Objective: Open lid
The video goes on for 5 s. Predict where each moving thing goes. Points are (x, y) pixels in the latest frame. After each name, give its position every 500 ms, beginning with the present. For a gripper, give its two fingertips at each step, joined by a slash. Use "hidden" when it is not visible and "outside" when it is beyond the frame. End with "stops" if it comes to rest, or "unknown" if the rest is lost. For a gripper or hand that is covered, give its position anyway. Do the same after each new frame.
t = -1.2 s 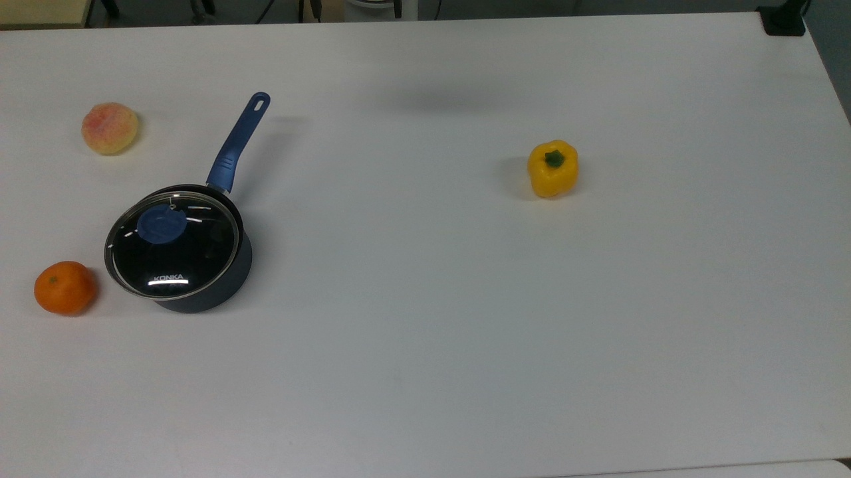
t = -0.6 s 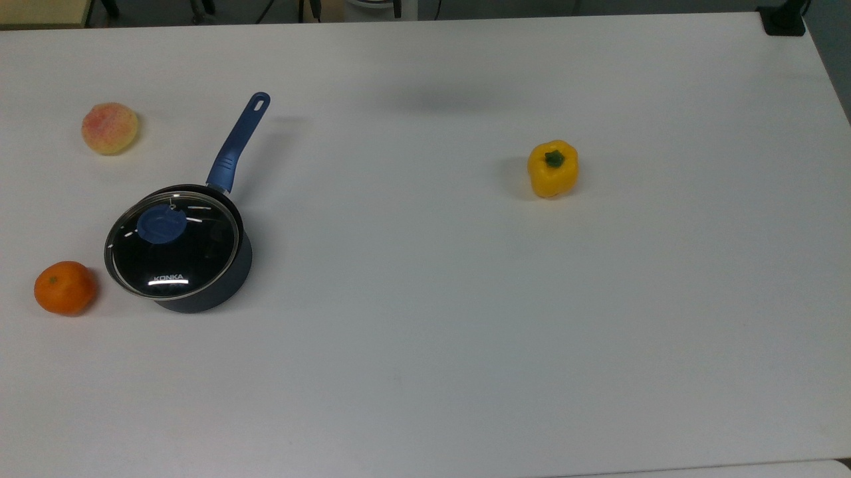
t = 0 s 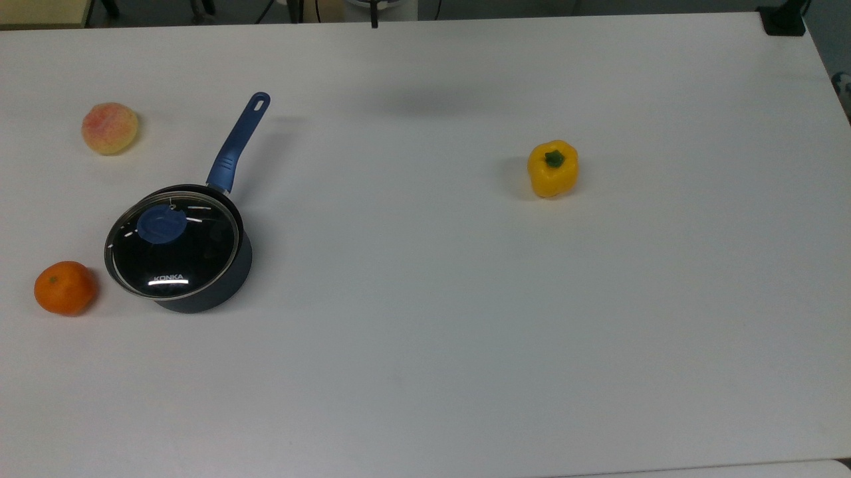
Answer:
glass lid with blue knob: (173, 246) (173, 246) (173, 246) (173, 246) (173, 246) (173, 246) (168, 244) (167, 221) (173, 188) (254, 82) (342, 54)
gripper: (296, 21)/(368, 24) (192, 56)/(261, 73) (122, 113)/(187, 137) (118, 172)/(176, 196) (131, 203)/(186, 226) (132, 212)/(188, 236) (143, 222)/(181, 238) (142, 221)/(180, 237) (143, 165)/(184, 181) (219, 66)/(264, 71) (326, 47)/(369, 42)

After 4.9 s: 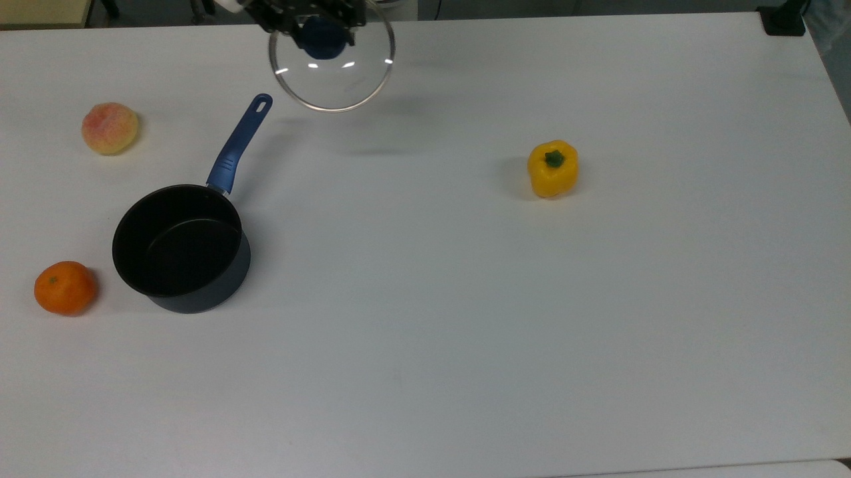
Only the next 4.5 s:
glass lid with blue knob: (332, 53) (373, 55) (380, 86) (380, 124) stops
gripper: (308, 45)/(352, 41) (357, 53)/(396, 42) (363, 82)/(399, 71) (363, 116)/(400, 109) (364, 116)/(400, 110) (359, 115)/(406, 108) (348, 86)/(407, 79) (347, 4)/outside outside outside

